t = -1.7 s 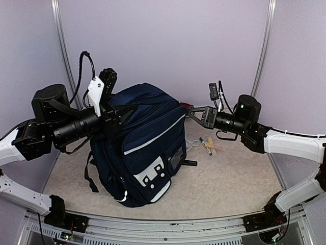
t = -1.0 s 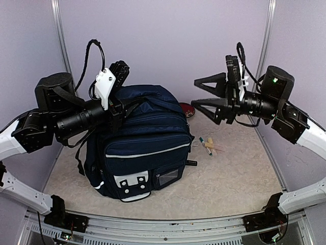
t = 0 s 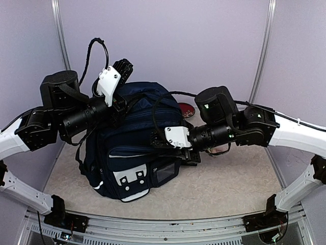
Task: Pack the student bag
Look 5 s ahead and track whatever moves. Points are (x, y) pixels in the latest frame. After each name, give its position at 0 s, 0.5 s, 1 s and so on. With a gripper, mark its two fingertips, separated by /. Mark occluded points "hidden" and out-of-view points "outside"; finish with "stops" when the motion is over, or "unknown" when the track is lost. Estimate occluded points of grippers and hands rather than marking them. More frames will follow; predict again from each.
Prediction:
navy blue backpack: (134, 141) (130, 114) (132, 133) (136, 138) (137, 139) (137, 140) (137, 141) (137, 142) (137, 141) (136, 141) (132, 140)
black highlighter with pink cap: (185, 162) (185, 162) hidden (185, 162) (185, 162) (185, 162) (185, 162) hidden (203, 104) (164, 137) (144, 149)
robot's left gripper: (134, 88)/(141, 95) (130, 66)/(137, 74) (129, 102)/(136, 109) (131, 108)/(137, 115) (132, 114)/(138, 122) (131, 114)/(138, 122) (131, 114)/(138, 123) (131, 114)/(137, 123) (130, 114)/(136, 122) stops
robot's right gripper: (159, 154)/(158, 148) (157, 124)/(157, 123) (162, 171)/(161, 158) (211, 103)/(217, 88) (199, 140)/(207, 136) (183, 161)/(190, 154) (182, 166)/(188, 159) (188, 163)/(190, 161) (200, 115)/(203, 112) (155, 151)/(154, 144) (147, 156)/(147, 143)

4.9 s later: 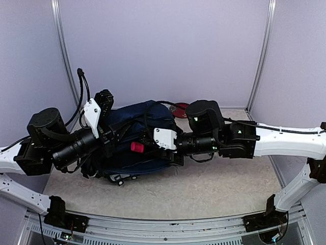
navy blue backpack: (132, 140) (131, 138) (130, 137) (129, 137) (128, 136) stops
pastel orange highlighter: hidden (214, 147) (214, 147) (214, 147) (214, 146) (211, 145) (212, 134) (209, 127) (202, 131) (199, 164) (202, 164)
pastel yellow highlighter: hidden (212, 146) (212, 146) (212, 146) (212, 146) (211, 146) (211, 137) (206, 131) (199, 134) (197, 168) (198, 168)
robot's left gripper: (128, 113)/(134, 120) (125, 111)/(132, 118) (122, 107)/(130, 114) (122, 107)/(129, 113) (122, 105)/(129, 111) (118, 103)/(125, 109) stops
robot's right gripper: (147, 153)/(147, 145) (149, 160)/(149, 140) (211, 101)/(223, 94) (217, 142)/(230, 138) (212, 146)/(220, 142) (209, 148)/(212, 146) (211, 144)/(214, 143) (205, 103)/(207, 101) (201, 129)/(202, 128) (198, 168)/(201, 167) (201, 169)/(205, 167)

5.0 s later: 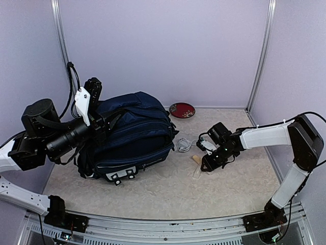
pastel orange highlighter: (202, 164) (203, 162) (202, 141) (190, 121) (152, 133) hidden hidden hidden hidden hidden hidden
pastel yellow highlighter: (198, 168) (199, 166) (199, 165) (199, 165) (199, 165) (199, 165) (199, 165) (199, 165) (202, 167) hidden (211, 162)
robot's right gripper: (202, 169)/(206, 167) (205, 170)/(208, 168) (210, 159)/(212, 157) (189, 120)/(190, 116) (143, 132)/(142, 125) (143, 137)/(142, 121) (209, 96)/(223, 91) (202, 156)/(220, 154) (194, 160)/(210, 159) (206, 168)/(217, 166) (208, 165)/(212, 164)

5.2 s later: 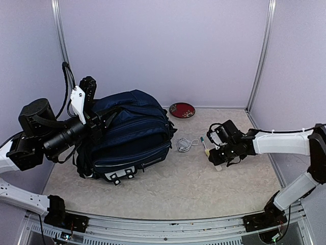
pastel yellow highlighter: (213, 160) (164, 146) (134, 138) hidden hidden hidden hidden hidden hidden hidden hidden
white marker with teal cap: (205, 146) (205, 146) (205, 146) (205, 146) (205, 146) (205, 146) (207, 147) (208, 147) (205, 136) (199, 120) (173, 125)
robot's right gripper: (210, 159)/(213, 158) (157, 118)/(158, 112) (136, 154)/(133, 135) (194, 77)/(202, 68) (204, 121)/(211, 120) (202, 138)/(208, 137) (203, 145)/(207, 144) (204, 145)/(206, 145) (207, 143)/(208, 142) (199, 119)/(200, 119) (164, 99)/(164, 97)

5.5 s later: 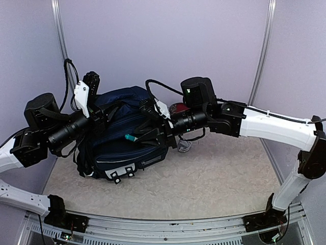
white charger with coiled cable: (187, 145) (187, 145) (187, 145) (187, 145) (187, 145) (188, 139) (186, 131) (162, 131) (138, 131) (130, 133) (132, 136)
robot's left gripper: (114, 97)/(121, 102) (113, 97)/(120, 102) (113, 97)/(120, 102) (113, 97)/(120, 102) (113, 97)/(119, 102) (113, 97)/(119, 102) (113, 97)/(120, 101) (115, 96)/(122, 101) (119, 97)/(125, 102) (122, 96)/(129, 100) (122, 95)/(129, 99)
robot's right gripper: (136, 141)/(135, 132) (167, 100)/(175, 85) (180, 132)/(195, 126) (179, 138)/(189, 131) (180, 146)/(189, 139) (182, 145)/(188, 140) (183, 120)/(190, 115) (154, 101)/(157, 91) (123, 124)/(130, 116) (125, 127)/(134, 120) (131, 133)/(140, 125)

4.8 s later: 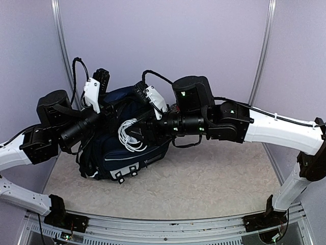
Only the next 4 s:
navy blue backpack: (125, 133) (125, 133) (125, 133) (125, 133) (124, 130) (124, 130) (124, 130) (122, 128) (120, 127)
pastel orange highlighter: hidden hidden hidden hidden (138, 153) (134, 155) (129, 159) (129, 157) (133, 151)
white charger with coiled cable: (131, 135) (133, 136) (132, 135) (134, 140) (135, 142) (139, 146) (147, 154) (142, 147) (140, 137)
robot's left gripper: (121, 95)/(128, 99) (122, 95)/(129, 99) (126, 94)/(132, 98) (119, 90)/(126, 94) (116, 89)/(123, 92) (117, 88)/(124, 91) (117, 87)/(124, 90) (112, 84)/(119, 87) (106, 82)/(114, 84)
robot's right gripper: (129, 131)/(137, 123) (133, 135)/(141, 127) (131, 134)/(140, 126) (139, 145)/(150, 132) (139, 132)/(150, 118) (132, 133)/(140, 122) (147, 142)/(152, 139) (126, 137)/(136, 127) (164, 118)/(170, 103)

